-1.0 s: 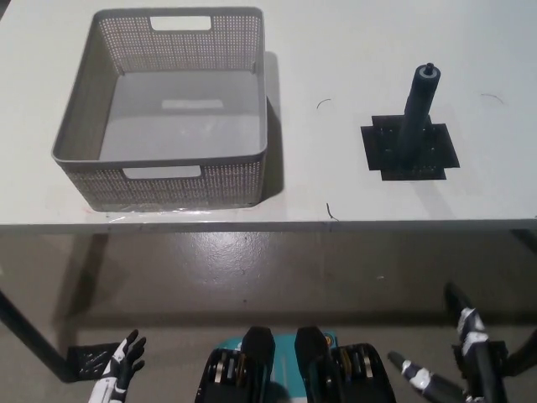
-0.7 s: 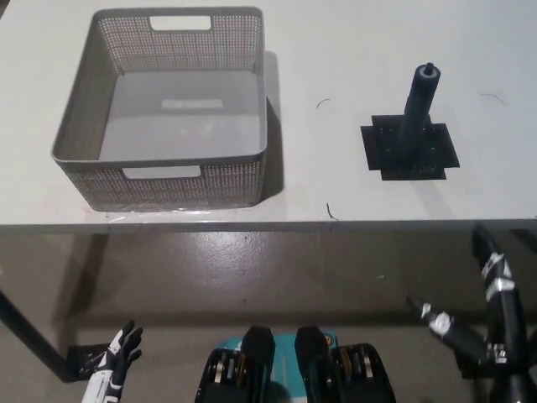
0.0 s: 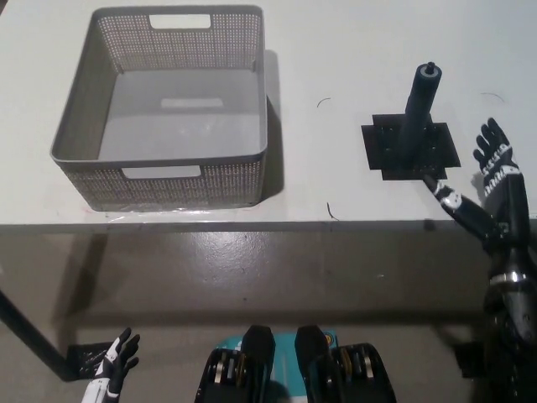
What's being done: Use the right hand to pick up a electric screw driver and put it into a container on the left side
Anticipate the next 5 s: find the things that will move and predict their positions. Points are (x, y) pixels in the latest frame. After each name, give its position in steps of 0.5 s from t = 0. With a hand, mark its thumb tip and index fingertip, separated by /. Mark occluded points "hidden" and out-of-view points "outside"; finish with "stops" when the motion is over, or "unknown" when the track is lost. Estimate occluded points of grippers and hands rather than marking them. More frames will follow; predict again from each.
black electric screwdriver: (417, 114) (417, 114) (417, 114) (407, 108) (408, 112) (395, 86) (356, 16) (282, 3) (189, 20) (212, 68) (232, 123)
left robot hand: (129, 328)/(138, 336) (128, 331)/(137, 338) (128, 334)/(137, 342) (127, 347)/(136, 355) (126, 353)/(136, 360) (126, 356)/(135, 364) (125, 361)/(135, 369) (131, 369)/(140, 377) (140, 372)/(149, 380) (143, 369)/(152, 378) (146, 368)/(155, 376)
right robot hand: (425, 177)/(491, 119) (410, 149)/(462, 107) (394, 139)/(438, 113) (388, 108)/(415, 95) (381, 112)/(387, 95) (368, 87)/(379, 68) (330, 10)/(344, 0) (248, 0)/(270, 0) (161, 12)/(160, 0) (194, 69)/(184, 49) (201, 74)/(224, 39)

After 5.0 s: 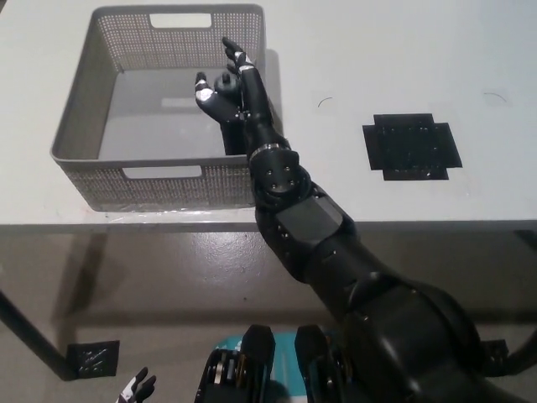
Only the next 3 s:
black electric screwdriver: (232, 123) (234, 139) (185, 163) (161, 152) (155, 124) (157, 114) (160, 124)
right robot hand: (201, 74)/(224, 39) (174, 81)/(216, 37) (244, 37)/(301, 11) (342, 90)/(411, 35) (397, 271)/(457, 199) (408, 382)/(455, 322) (411, 392)/(453, 340)

